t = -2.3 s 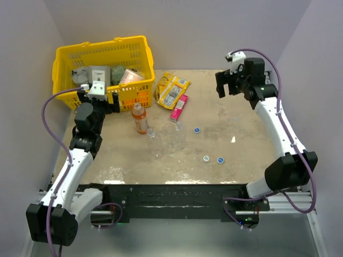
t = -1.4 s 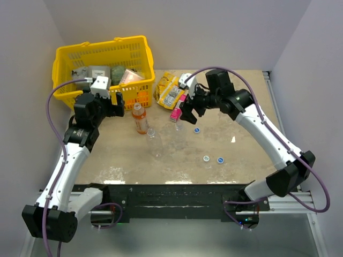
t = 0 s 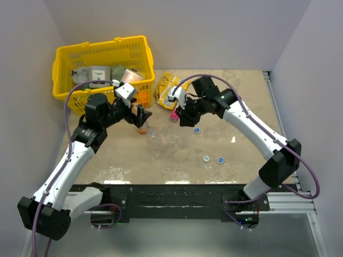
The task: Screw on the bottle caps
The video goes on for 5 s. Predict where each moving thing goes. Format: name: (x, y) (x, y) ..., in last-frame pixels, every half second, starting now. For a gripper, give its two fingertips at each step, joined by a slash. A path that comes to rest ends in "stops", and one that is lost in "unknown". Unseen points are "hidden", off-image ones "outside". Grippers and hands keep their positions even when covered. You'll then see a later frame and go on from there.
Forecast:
clear plastic bottle: (180, 137) (198, 127) (206, 127) (199, 140) (195, 147) (193, 149) (193, 147) (188, 149) stops
robot's left gripper: (137, 100)/(152, 113) (184, 103)/(191, 122) (184, 127)/(191, 147) (195, 137)/(201, 157) (200, 142)/(204, 162) (202, 145)/(205, 164) (201, 146)/(204, 158) (193, 150)/(196, 162) stops
robot's right gripper: (182, 124)/(183, 118) (211, 94)/(214, 88) (212, 124)/(213, 117) (202, 138)/(202, 131) (201, 141)/(200, 134) (198, 145)/(197, 138) (203, 140)/(203, 128) (221, 163)/(221, 153) (220, 166)/(217, 159) stops

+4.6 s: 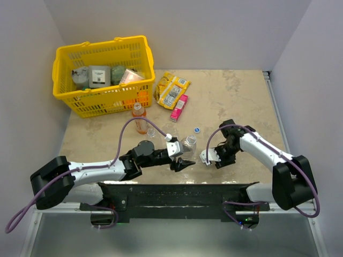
clear plastic bottle: (186, 149) (186, 148) (186, 148) (182, 158) (181, 167) (177, 168) (172, 167) (171, 166) (171, 165) (171, 164) (171, 162)
blue and white bottle cap: hidden hidden hidden hidden (216, 145) (201, 157) (193, 159) (187, 158) hidden (184, 156) (183, 153)
robot's left gripper: (192, 150)/(195, 162) (193, 150)/(196, 162) (193, 149)/(196, 161) (188, 158)/(190, 170) (188, 167)/(187, 178) (178, 167)/(178, 178) (175, 161)/(177, 171) (176, 159)/(178, 170) (176, 160)/(178, 171) (175, 159)/(178, 169) (174, 156)/(178, 166)
robot's right gripper: (222, 165)/(218, 158) (222, 166)/(218, 158) (222, 165)/(219, 160) (221, 142)/(219, 136) (216, 143)/(213, 138) (204, 159)/(200, 154) (194, 162)/(190, 156) (191, 162)/(187, 156) (189, 161)/(185, 155) (188, 161)/(184, 155) (185, 156)/(185, 150)

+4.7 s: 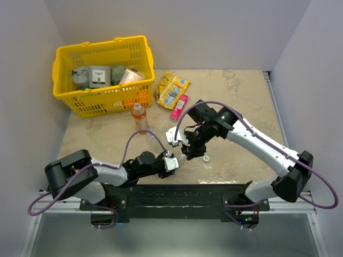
clear plastic bottle: (171, 163) (171, 160) (171, 157) (173, 153) (175, 150) (175, 153) (174, 159) (174, 161) stops
blue and white bottle cap: (184, 156) (182, 151) (180, 146) hidden hidden (183, 140) (184, 148) (184, 151) hidden hidden (182, 149)
robot's left gripper: (174, 157)/(177, 168) (174, 155)/(179, 165) (172, 155)/(178, 164) (173, 155)/(179, 164) (179, 153)/(185, 161) (180, 154)/(185, 164) (181, 158)/(184, 169) (180, 159)/(183, 170) (180, 160)/(183, 171) (180, 160)/(182, 171) (177, 157)/(180, 167)
robot's right gripper: (187, 159)/(185, 154) (184, 154)/(184, 148) (181, 148)/(183, 144) (180, 145)/(182, 141) (184, 151)/(188, 135) (199, 147)/(199, 130) (197, 150)/(188, 135) (192, 156)/(182, 146) (189, 158)/(181, 150) (187, 156)/(182, 152) (185, 156)/(181, 150)

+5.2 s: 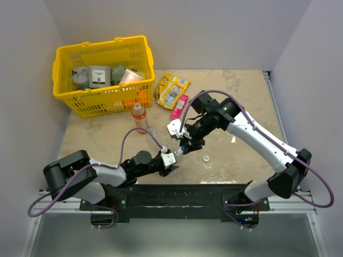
clear plastic bottle: (171, 160) (172, 155) (173, 151) (174, 150) (177, 157) (176, 160) (176, 160) (176, 156) (180, 149) (181, 155) (181, 158)
blue and white bottle cap: (182, 149) (182, 143) (182, 137) (183, 135) (189, 145) (188, 151) (187, 152) (186, 147) (188, 137) (192, 142) (193, 148)
robot's left gripper: (175, 155)/(179, 165) (172, 156)/(177, 165) (172, 153)/(178, 162) (176, 153)/(182, 161) (182, 158)/(185, 168) (183, 158)/(185, 169) (183, 157)/(185, 168) (176, 157)/(180, 166) (181, 150)/(187, 159) (185, 158)/(188, 168) (187, 162)/(188, 172)
robot's right gripper: (183, 154)/(180, 148) (180, 149)/(180, 143) (178, 141)/(180, 137) (166, 109)/(172, 99) (200, 151)/(193, 135) (195, 156)/(186, 146) (193, 155)/(187, 150) (189, 150)/(188, 145) (183, 130)/(185, 124) (203, 154)/(196, 140) (202, 155)/(192, 143)

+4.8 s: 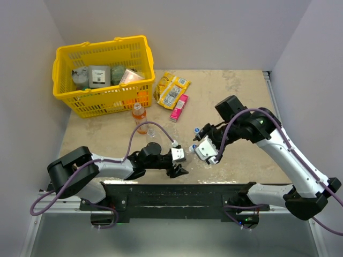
clear plastic bottle: (181, 157) (180, 159) (180, 158) (179, 154) (179, 155) (179, 157) (178, 158) (178, 154) (180, 148) (181, 152) (182, 155)
blue and white bottle cap: (193, 147) (193, 151) (192, 148) (190, 143) (189, 146) (191, 149) (190, 151) (189, 144) (190, 136) (192, 141) (193, 147)
robot's left gripper: (187, 161)/(188, 172) (188, 161)/(189, 172) (185, 159)/(187, 170) (185, 154)/(187, 164) (184, 159)/(185, 169) (185, 158)/(186, 169) (185, 158)/(185, 169) (180, 153)/(183, 164) (179, 150)/(185, 159) (184, 154)/(188, 164) (187, 156)/(189, 167)
robot's right gripper: (202, 153)/(193, 140) (200, 157)/(190, 148) (198, 154)/(191, 146) (214, 167)/(210, 159) (202, 153)/(195, 140) (198, 152)/(188, 141) (196, 155)/(189, 149) (192, 148)/(189, 143) (184, 138)/(191, 131) (202, 148)/(196, 126) (204, 152)/(195, 139)

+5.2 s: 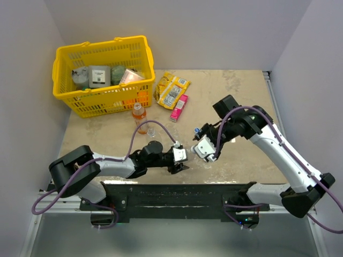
clear plastic bottle: (182, 157) (181, 154) (181, 151) (183, 152) (190, 143) (194, 137) (196, 131) (206, 121) (217, 113) stops
blue and white bottle cap: (194, 149) (192, 144) (190, 140) (193, 141) (197, 129) hidden hidden hidden hidden hidden hidden
robot's left gripper: (187, 156)/(189, 167) (188, 155)/(189, 166) (178, 153)/(183, 162) (179, 154)/(185, 163) (188, 150)/(194, 159) (198, 141)/(202, 150) (194, 136)/(203, 151) (187, 142)/(194, 159) (188, 147)/(192, 164) (190, 146)/(194, 164) (191, 146)/(195, 164)
robot's right gripper: (202, 151)/(193, 140) (196, 151)/(194, 149) (190, 141)/(190, 138) (191, 138)/(193, 138) (207, 117)/(211, 109) (196, 126)/(201, 114) (196, 116)/(198, 112) (207, 99)/(211, 94) (213, 99)/(218, 95) (214, 100)/(219, 96) (213, 100)/(222, 94)

